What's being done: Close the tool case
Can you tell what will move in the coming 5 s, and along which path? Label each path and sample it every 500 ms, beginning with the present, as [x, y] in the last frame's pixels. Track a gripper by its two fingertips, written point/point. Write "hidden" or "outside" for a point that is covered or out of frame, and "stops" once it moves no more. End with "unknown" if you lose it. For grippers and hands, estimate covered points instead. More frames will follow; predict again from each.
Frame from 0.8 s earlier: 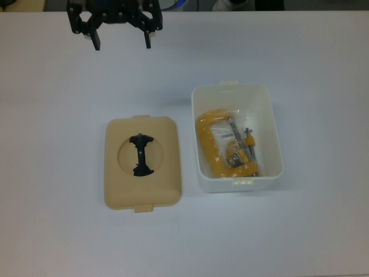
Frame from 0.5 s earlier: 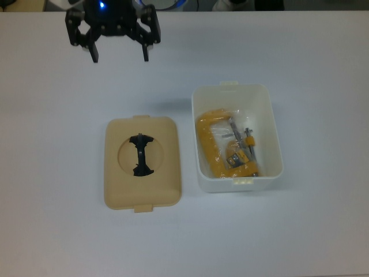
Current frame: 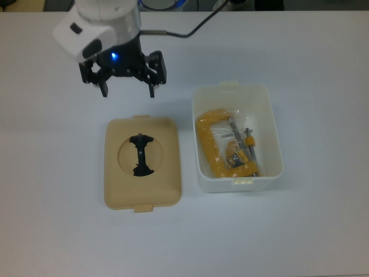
tan tool case lid with black handle: [142, 163] [142, 163] [142, 163] [142, 163] [144, 163] [138, 159] [134, 137] [148, 128] [180, 127] [211, 123] [233, 122]
gripper: [108, 95]/[151, 95] [120, 131]/[159, 134] [125, 145]/[161, 147] [130, 150]/[156, 152] [141, 153]/[148, 154] [137, 149]/[142, 149] [124, 117]/[128, 117] [138, 113]/[143, 113] [179, 112]/[184, 112] [211, 108]/[215, 108] [235, 105]/[240, 105]

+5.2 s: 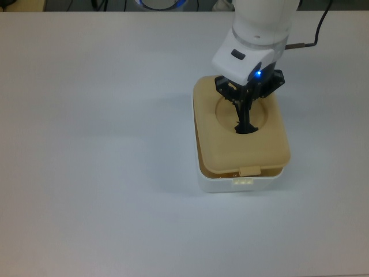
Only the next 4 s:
gripper: [242, 107]/[246, 107] [246, 114]/[251, 113] [243, 115]/[254, 115] [228, 116]/[261, 114] [206, 81]/[248, 80] [161, 52]/[206, 52] [112, 51]/[157, 53] [91, 46]/[137, 49] [84, 45]/[130, 49]

